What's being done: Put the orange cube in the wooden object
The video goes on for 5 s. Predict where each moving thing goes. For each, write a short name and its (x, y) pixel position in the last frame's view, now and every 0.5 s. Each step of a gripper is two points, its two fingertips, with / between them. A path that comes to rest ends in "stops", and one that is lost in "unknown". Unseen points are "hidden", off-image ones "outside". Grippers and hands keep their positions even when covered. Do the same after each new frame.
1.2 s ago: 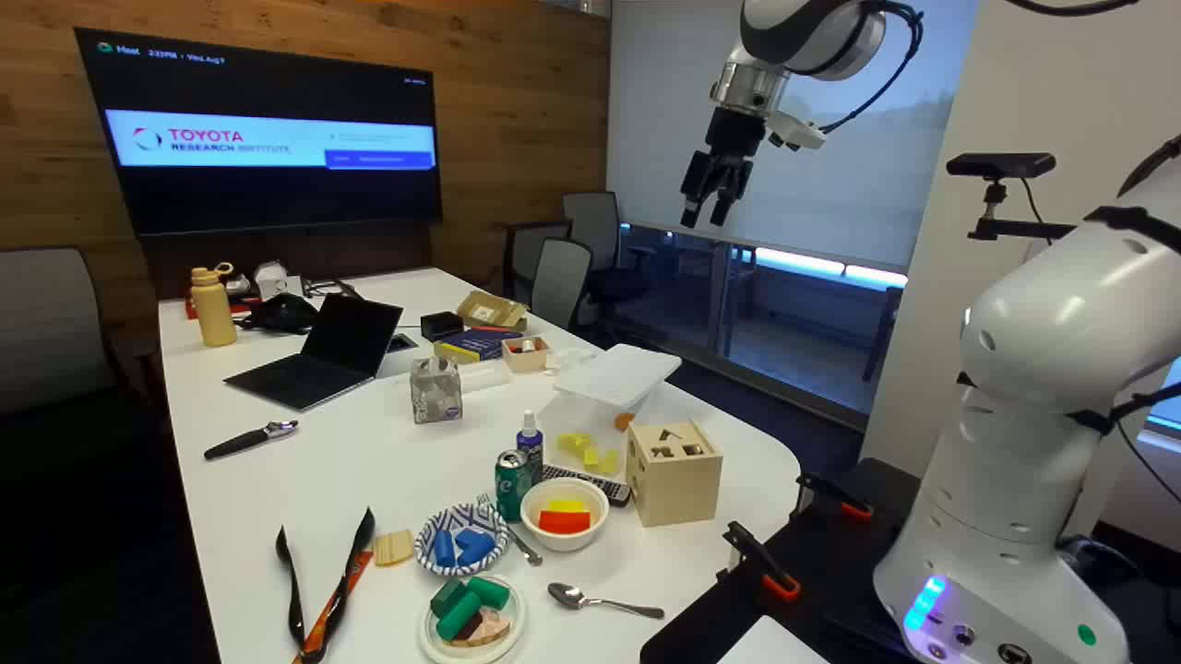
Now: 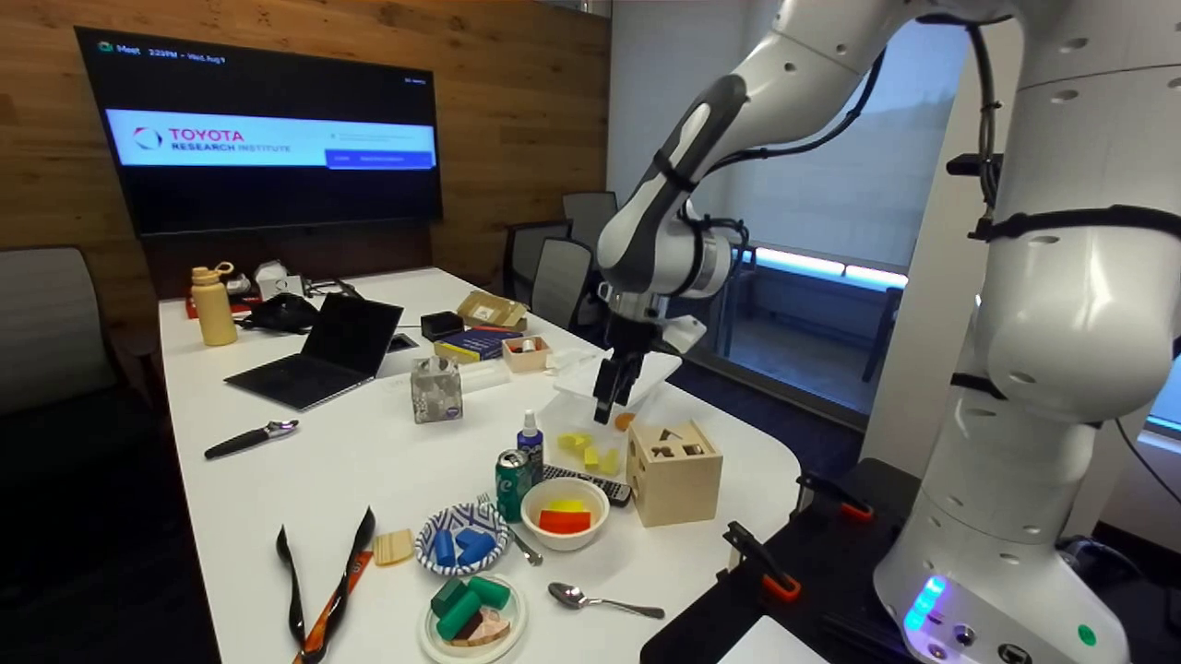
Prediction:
orange cube: (579, 522) (579, 522) (579, 522) (579, 522) (579, 522) (579, 522) (579, 522) (579, 522) (578, 519) (578, 496) (588, 439)
gripper: (620, 402)/(603, 419) (608, 449)/(590, 473) (600, 465)/(580, 491) (594, 480)/(573, 507) (588, 489)/(567, 516) (588, 494)/(566, 520) (590, 501)/(568, 528) (588, 512)/(574, 529) (584, 517)/(576, 526) (585, 496)/(576, 505) (591, 434)/(580, 441)

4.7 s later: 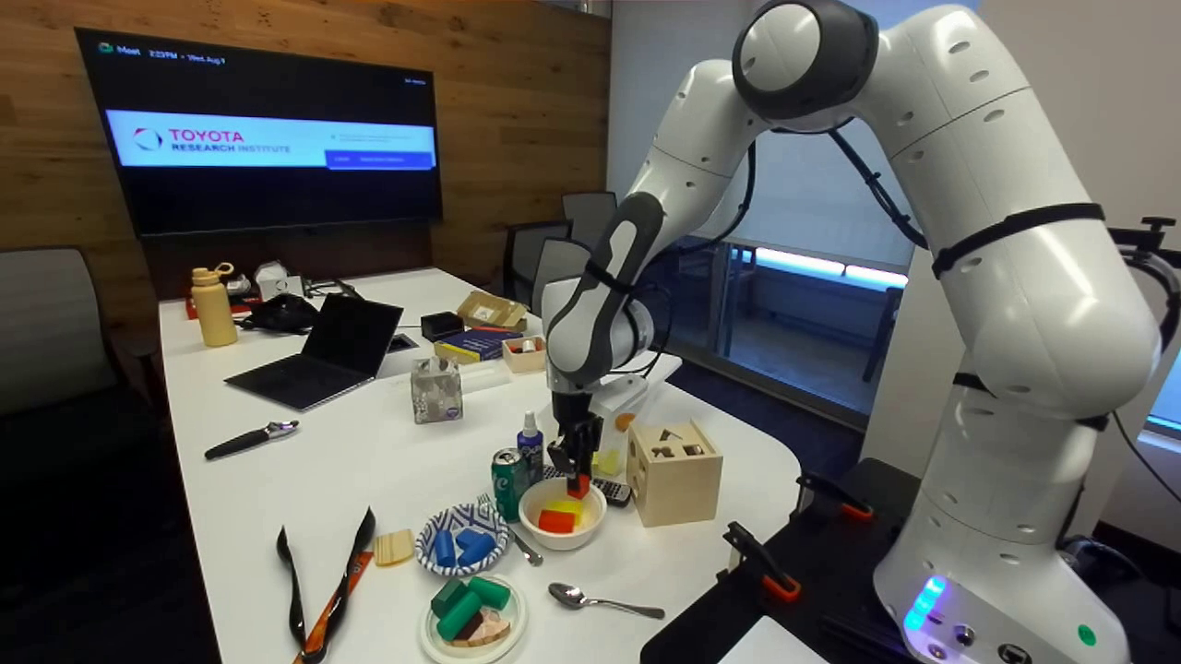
orange cube: (578, 485) (603, 425) (661, 406) (695, 423) (701, 432) (697, 435) (693, 439) (690, 441) (690, 442) (690, 442) hidden
gripper: (584, 479)/(574, 488) (611, 415)/(599, 421) (670, 403)/(655, 405) (706, 421)/(689, 422) (710, 431)/(694, 431) (705, 434)/(689, 434) (705, 436)/(689, 436) (699, 438)/(683, 438) stops

